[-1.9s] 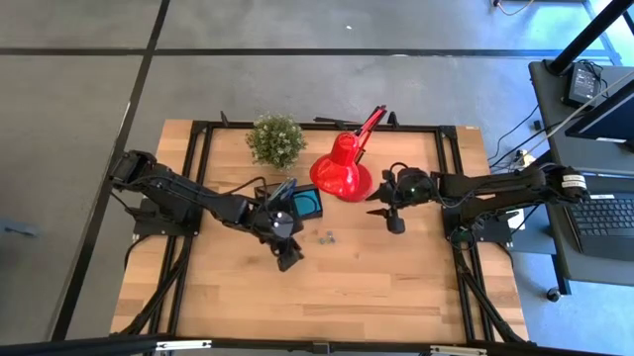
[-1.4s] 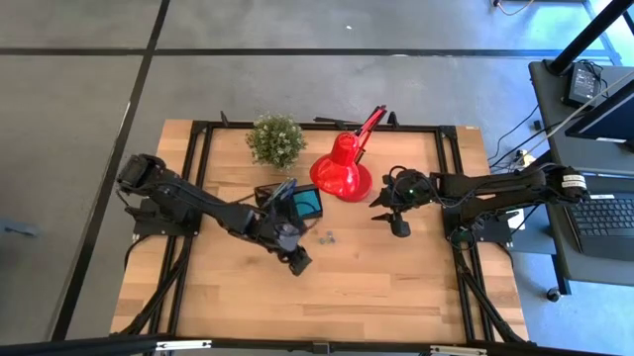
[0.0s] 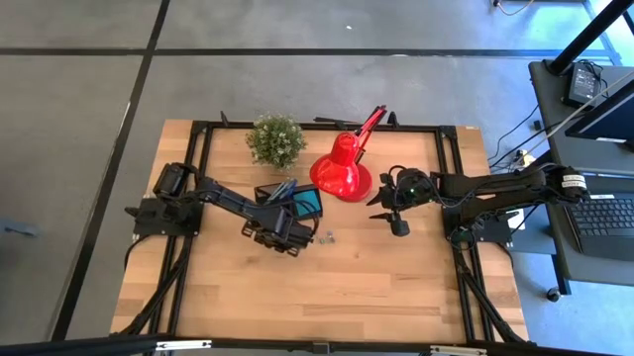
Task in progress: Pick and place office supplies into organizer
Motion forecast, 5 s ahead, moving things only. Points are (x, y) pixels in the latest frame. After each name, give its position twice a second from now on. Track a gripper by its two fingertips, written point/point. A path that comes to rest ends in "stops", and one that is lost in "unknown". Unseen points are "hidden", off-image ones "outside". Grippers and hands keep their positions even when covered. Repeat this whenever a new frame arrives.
robot's left gripper: (269, 242)/(277, 246) (267, 241)/(275, 244) (267, 243)/(274, 246) (269, 244)/(272, 245) (271, 233)/(274, 235) (281, 223)/(284, 224) (282, 214)/(285, 216) (283, 210)/(285, 212) (281, 213)/(286, 216) (297, 228)/(299, 233) (311, 232)/(309, 241)

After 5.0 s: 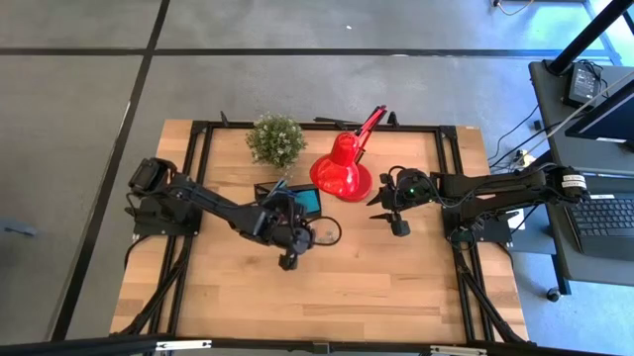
robot's left gripper: (311, 232)/(309, 241) (305, 231)/(304, 240) (309, 232)/(307, 241) (307, 234)/(305, 243) (306, 235)/(305, 242) (306, 237)/(305, 241) (309, 237)/(309, 240) (295, 233)/(295, 237) (289, 216)/(289, 219) (284, 211)/(285, 214) (283, 209)/(284, 213)

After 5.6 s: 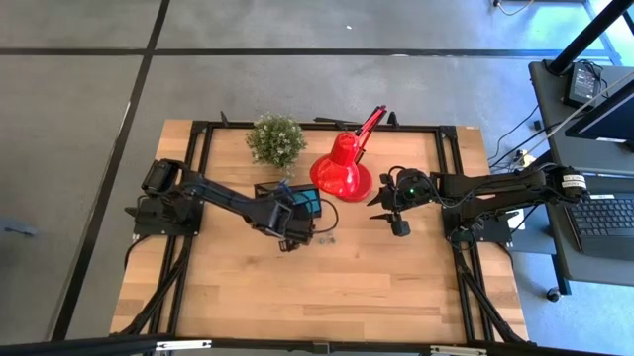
robot's left gripper: (290, 213)/(291, 218) (320, 226)/(322, 234) (318, 225)/(321, 233) (315, 229)/(318, 237) (316, 228)/(318, 236) (315, 229)/(317, 237) (316, 229)/(317, 235) (316, 233)/(317, 236) (303, 237)/(304, 240) (286, 221)/(288, 224) (284, 214)/(286, 217)

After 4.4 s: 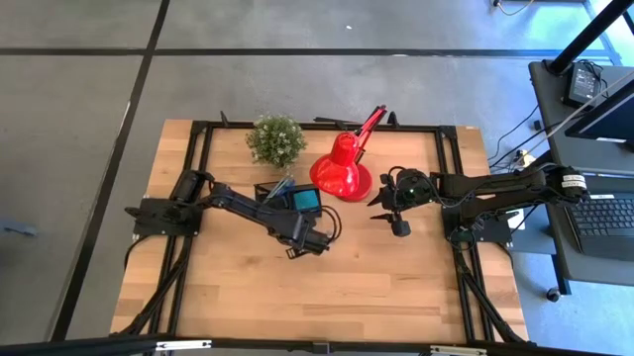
robot's left gripper: (286, 223)/(287, 226) (287, 214)/(288, 217) (280, 214)/(282, 217) (281, 209)/(283, 211) (282, 201)/(283, 204) (281, 201)/(283, 204) (283, 201)/(286, 206) (291, 211)/(294, 215) (317, 241)/(320, 248) (321, 241)/(325, 250) (310, 236)/(314, 244)

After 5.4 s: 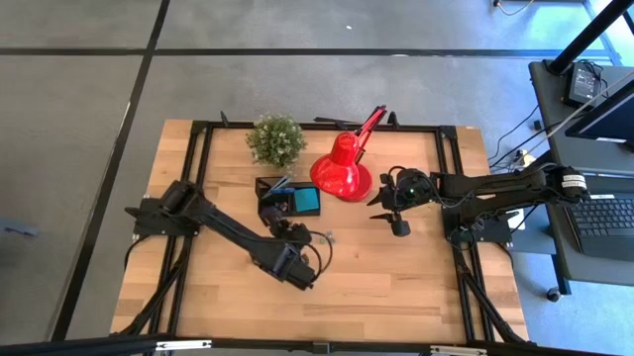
robot's left gripper: (292, 223)/(296, 230) (290, 222)/(295, 229) (318, 230)/(321, 238) (328, 235)/(330, 243) (322, 237)/(325, 245) (322, 235)/(325, 243) (321, 238)/(323, 245) (320, 240)/(322, 244) (319, 243)/(320, 246) (293, 224)/(295, 228) (280, 208)/(282, 210)

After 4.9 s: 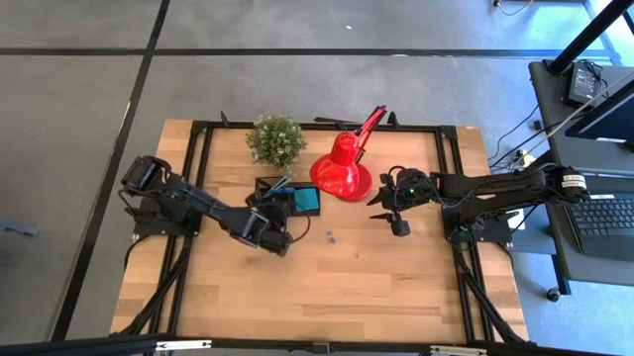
robot's left gripper: (281, 209)/(283, 212) (279, 206)/(282, 210) (284, 212)/(288, 218) (326, 230)/(328, 236) (338, 231)/(340, 236) (339, 236)/(340, 239) (335, 238)/(336, 243) (334, 235)/(337, 245) (332, 230)/(335, 240) (333, 233)/(336, 243) (337, 238)/(340, 248)

